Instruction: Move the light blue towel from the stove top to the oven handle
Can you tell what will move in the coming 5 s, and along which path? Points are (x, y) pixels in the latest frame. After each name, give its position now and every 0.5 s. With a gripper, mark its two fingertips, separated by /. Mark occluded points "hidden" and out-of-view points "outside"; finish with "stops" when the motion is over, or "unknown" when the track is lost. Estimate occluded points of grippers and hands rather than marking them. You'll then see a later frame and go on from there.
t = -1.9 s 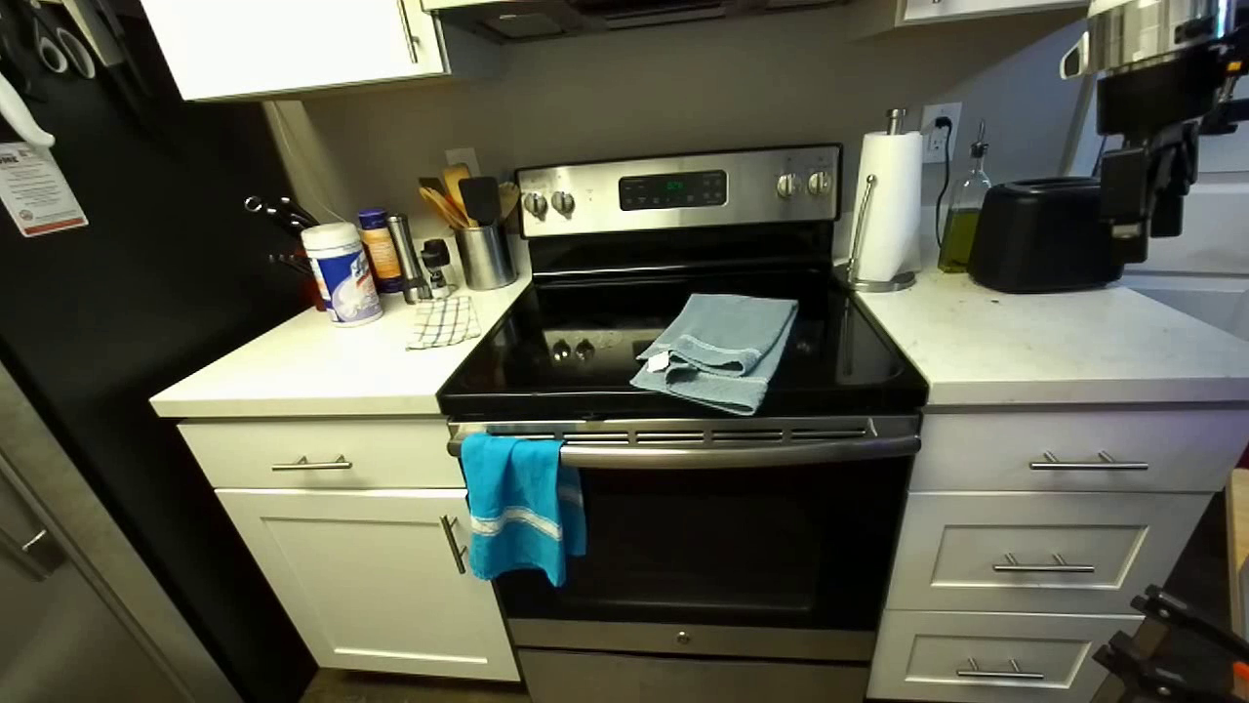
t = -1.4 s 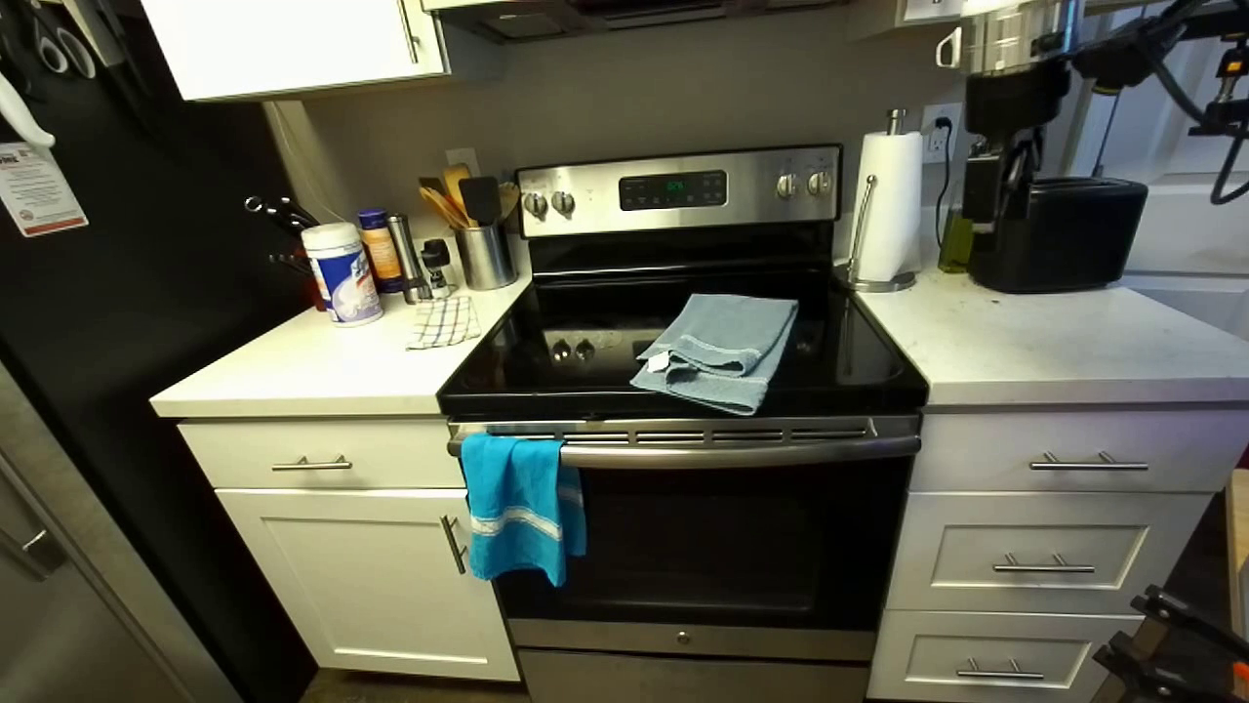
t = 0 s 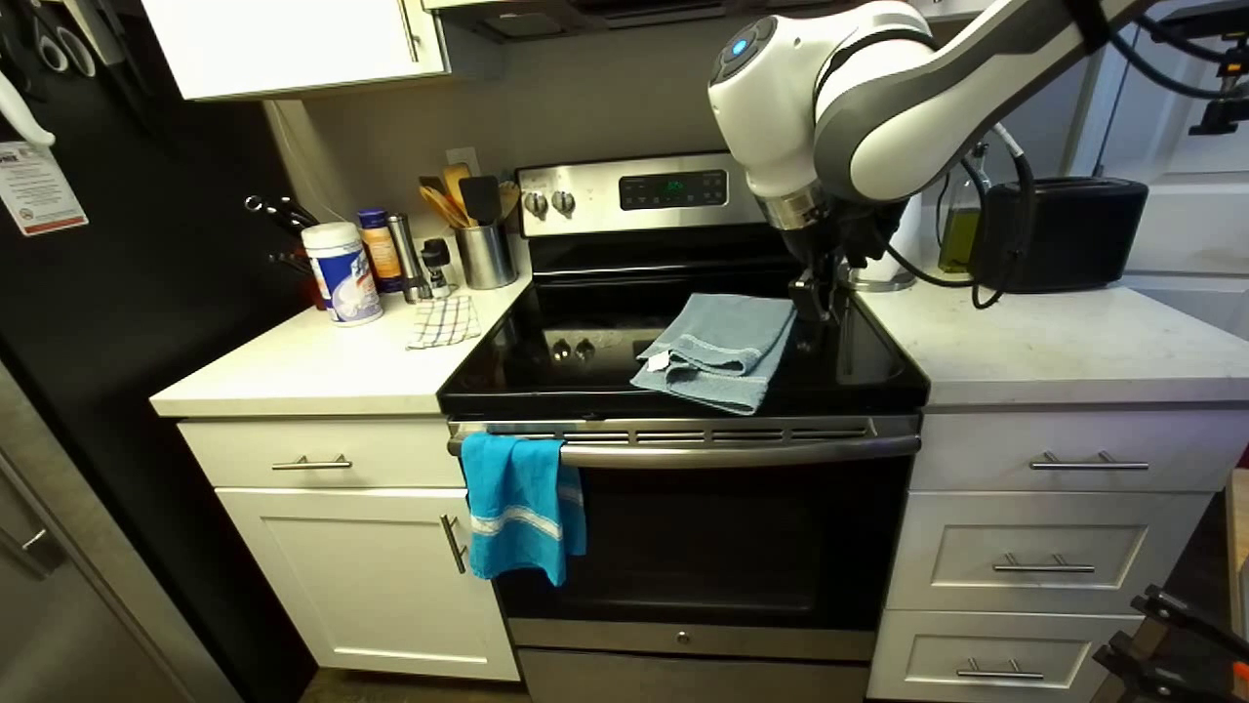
gripper: (857, 267)/(831, 320) (833, 295)/(812, 351) (810, 306)/(796, 365) (799, 305)/(785, 363) (781, 307)/(764, 364) (762, 330)/(743, 385) (770, 359)/(755, 415) (769, 351)/(760, 407) (759, 362)/(750, 418) (751, 360)/(743, 416) (733, 342)/(727, 398)

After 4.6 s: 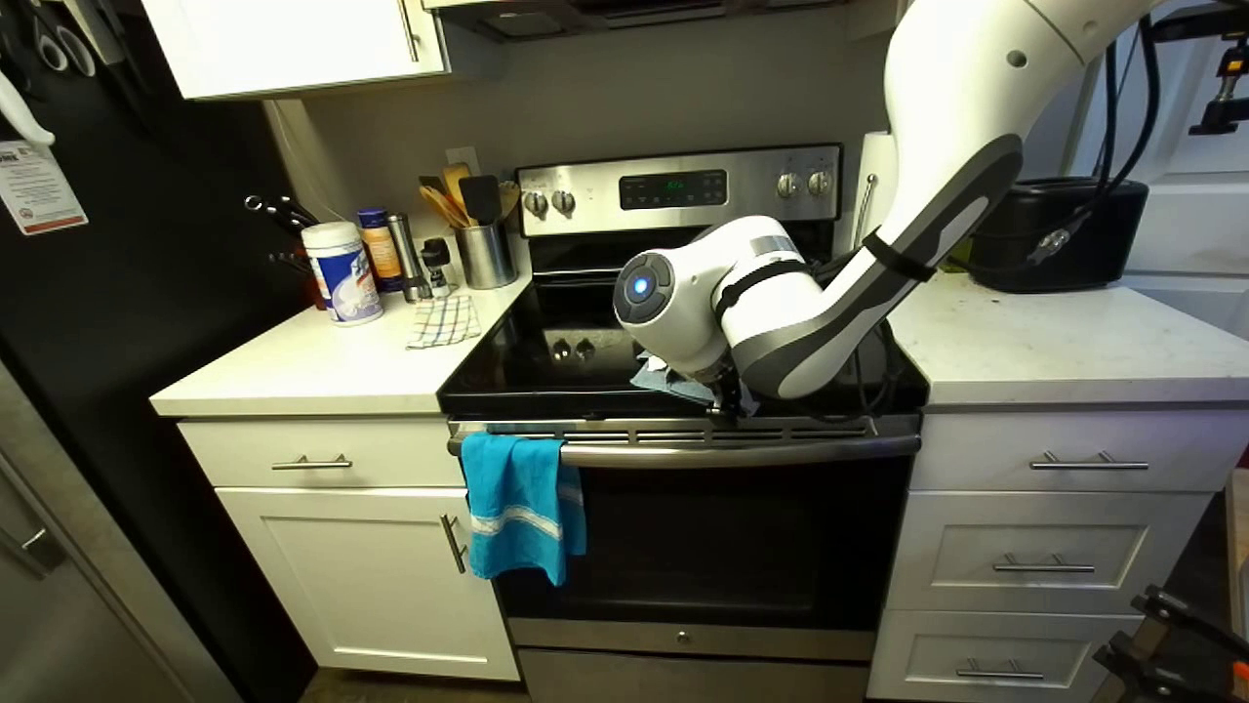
light blue towel: (722, 350) (722, 350) (722, 350) (722, 350) (722, 350) (722, 348) (725, 336) (736, 303) (753, 267) (768, 245) (780, 242)
gripper: (747, 355)/(739, 411) (732, 343)/(727, 399) (728, 357)/(724, 412) (720, 349)/(714, 404) (714, 360)/(710, 395) (707, 380)/(707, 388) (710, 354)/(709, 358) (736, 275)/(734, 279) (766, 205)/(764, 209) (790, 145)/(788, 148) (798, 118)/(796, 121)

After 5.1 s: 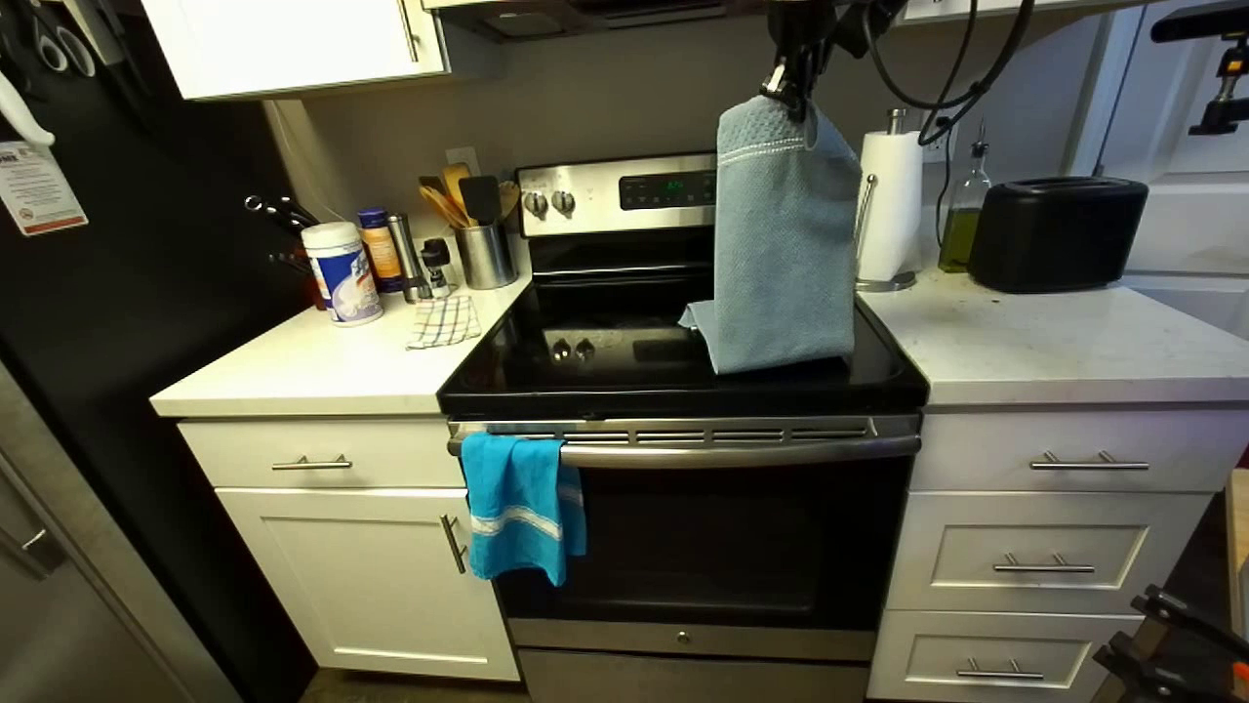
light blue towel: (783, 242) (791, 209) (831, 176) (853, 172) (874, 168) (896, 171) (902, 183) (864, 186) (845, 183) (847, 189) (836, 186)
gripper: (800, 112)/(797, 115) (815, 69)/(812, 72) (878, 2)/(875, 4) outside outside outside outside outside outside outside outside

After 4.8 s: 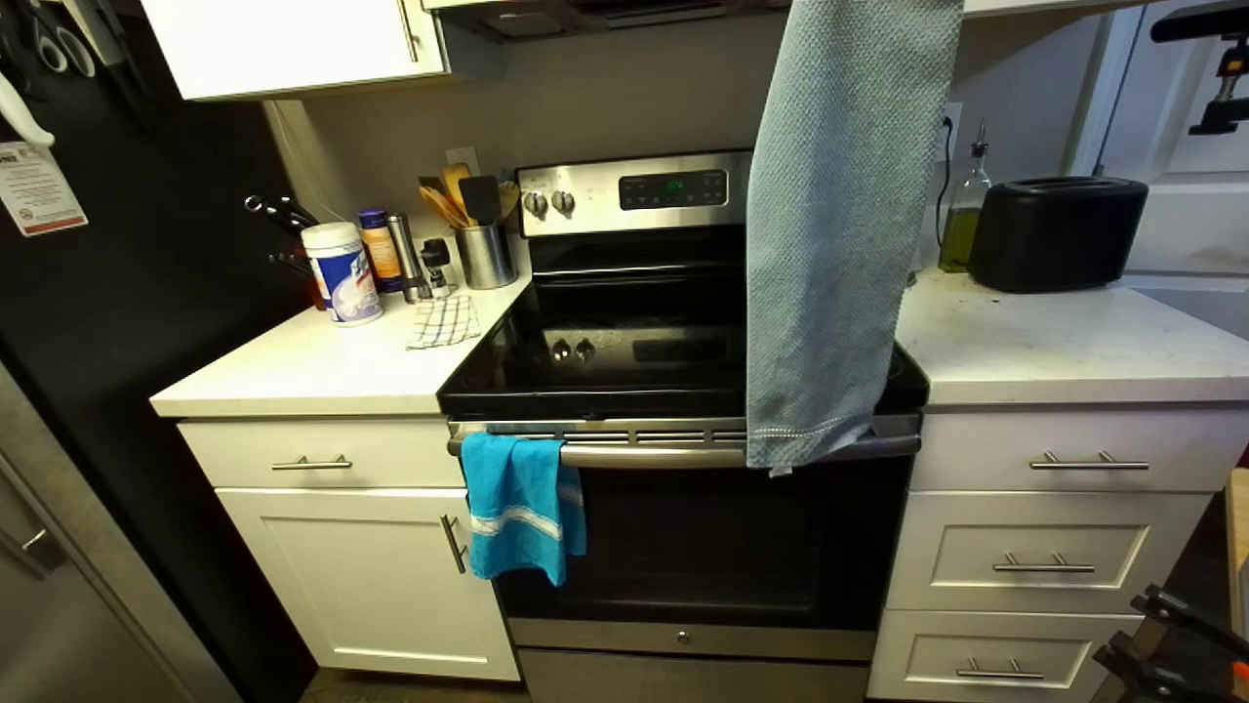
light blue towel: (843, 189) (828, 182) (841, 189) (817, 196) (808, 199) (804, 216) (800, 233) (784, 257) (766, 270) (761, 263) (758, 250)
gripper: outside outside outside outside outside outside outside (781, 18)/(777, 17) (748, 66)/(744, 66) (726, 28)/(722, 27) outside

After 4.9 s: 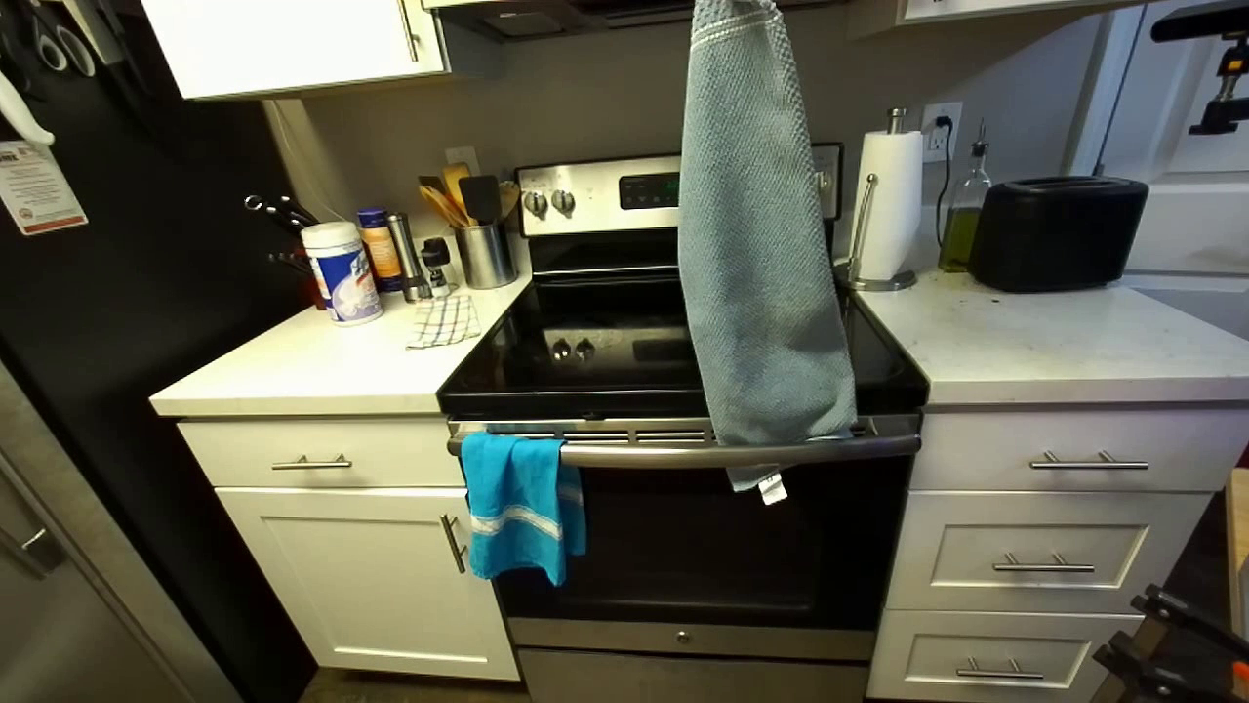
light blue towel: (759, 250) (754, 254) (738, 236) (722, 221) (724, 259) (725, 296) (725, 328) (722, 354) (732, 385) (726, 420) (721, 461)
gripper: outside (713, 12)/(708, 10) outside outside outside (719, 62)/(716, 61) (714, 126)/(710, 126) (708, 169)/(705, 169) (722, 224)/(720, 225) (709, 306)/(709, 308) (706, 381)/(707, 384)

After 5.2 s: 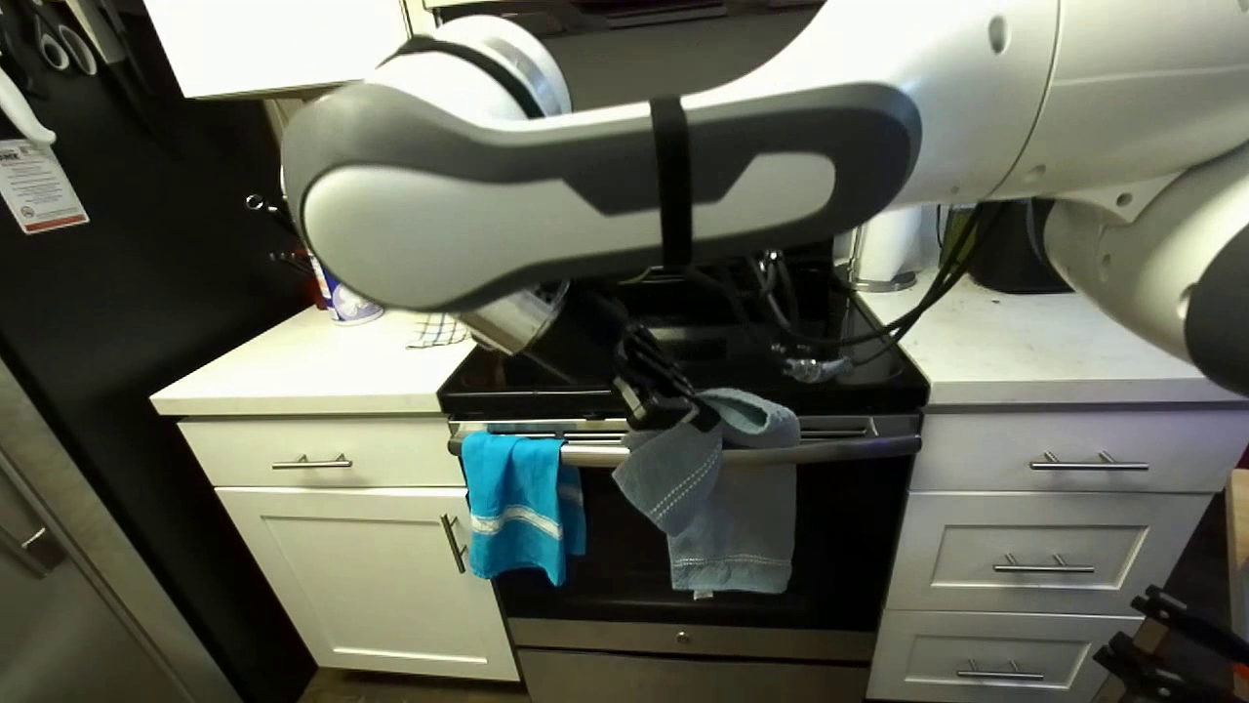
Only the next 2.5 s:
light blue towel: (718, 478) (722, 511) (722, 521) (722, 529) stops
gripper: (710, 414)/(712, 418) (729, 475)/(730, 480) (731, 520)/(734, 525) (733, 556)/(736, 563) (723, 532)/(746, 581) (708, 487)/(743, 569)

